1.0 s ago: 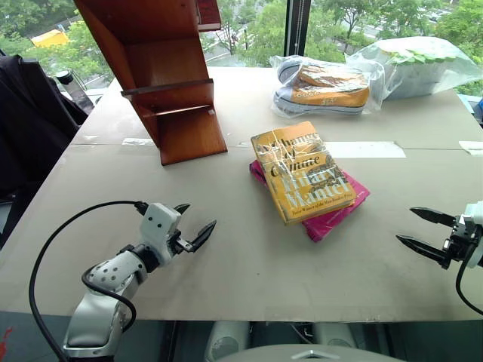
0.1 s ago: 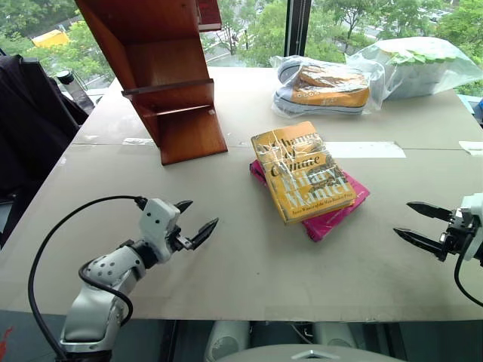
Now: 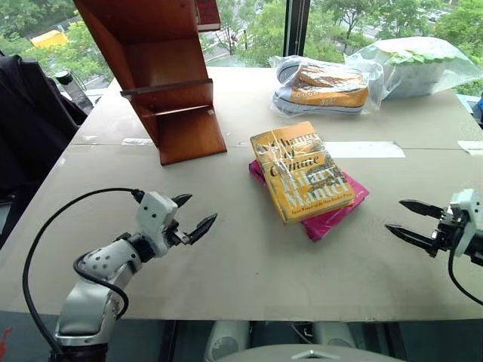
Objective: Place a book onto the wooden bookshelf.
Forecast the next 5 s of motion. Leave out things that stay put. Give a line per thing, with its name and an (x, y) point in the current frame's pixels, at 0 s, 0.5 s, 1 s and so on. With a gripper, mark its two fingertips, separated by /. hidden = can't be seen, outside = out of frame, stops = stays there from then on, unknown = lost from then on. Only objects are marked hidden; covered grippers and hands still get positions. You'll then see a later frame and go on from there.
yellow book: (302, 172) (302, 172) (302, 172) (284, 176) (280, 177) (280, 177) (280, 177) (284, 122) (288, 53) (238, 9) (204, 41)
left gripper: (192, 195)/(218, 213) (194, 179)/(216, 208) (191, 176)/(212, 207) (187, 179)/(208, 212) (192, 183)/(217, 203) (242, 195)/(248, 189) (250, 187)/(257, 175) (247, 129)/(250, 116) (237, 53)/(236, 40) (193, 14)/(192, 0) (168, 43)/(166, 29)
right gripper: (398, 201)/(384, 225) (375, 165)/(363, 176) (346, 158)/(344, 161) (318, 167)/(317, 170) (330, 170)/(328, 173) (358, 183)/(360, 216) (364, 169)/(365, 203) (368, 153)/(367, 186) (374, 132)/(371, 163) (389, 75)/(382, 101) (388, 75)/(384, 98)

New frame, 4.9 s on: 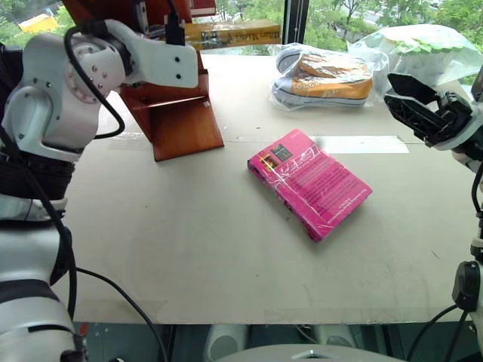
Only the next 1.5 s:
yellow book: (209, 37) (186, 56) (178, 64) (177, 65)
left gripper: (171, 39)/(169, 25) (156, 58)/(155, 44) (148, 81)/(145, 41) (185, 179)/(207, 179)
right gripper: (388, 74)/(384, 97) (386, 78)/(382, 102) (384, 94)/(379, 116) (392, 161)/(379, 184)

